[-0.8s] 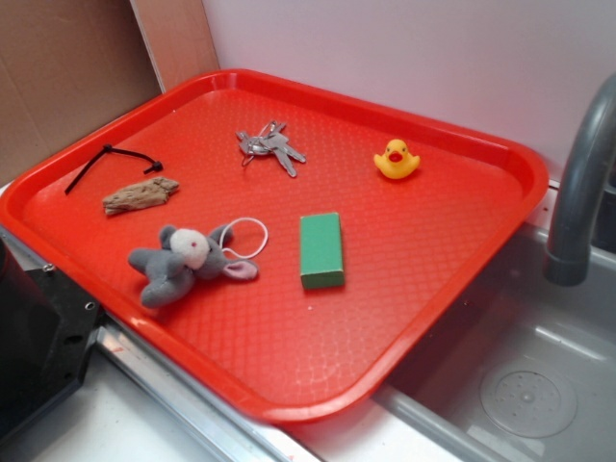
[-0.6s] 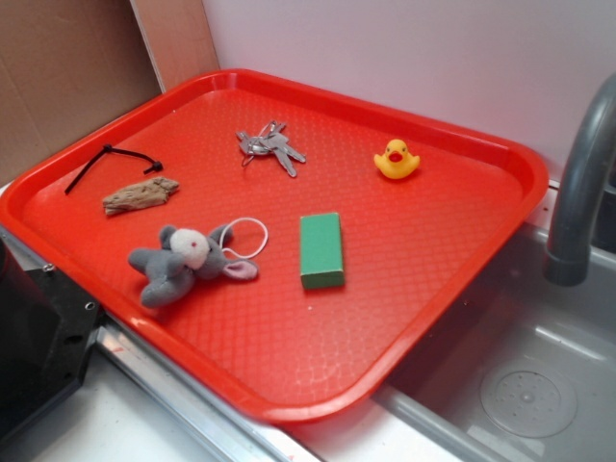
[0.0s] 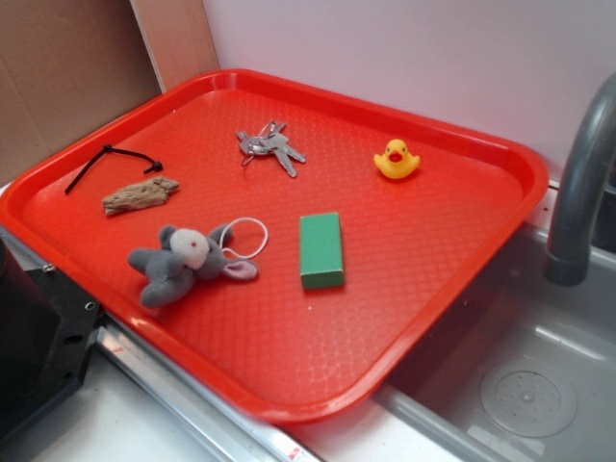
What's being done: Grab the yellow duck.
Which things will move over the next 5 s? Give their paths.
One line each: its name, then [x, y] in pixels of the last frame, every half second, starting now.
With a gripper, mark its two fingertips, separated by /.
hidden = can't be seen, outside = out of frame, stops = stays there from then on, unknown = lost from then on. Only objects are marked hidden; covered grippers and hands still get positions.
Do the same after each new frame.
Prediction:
robot's right gripper: outside outside outside outside [308, 25]/[373, 45] [302, 64]/[362, 86] [302, 65]/[360, 87] [302, 65]/[361, 88] [325, 76]/[381, 99] [371, 117]/[424, 143] [401, 140]/[454, 169]

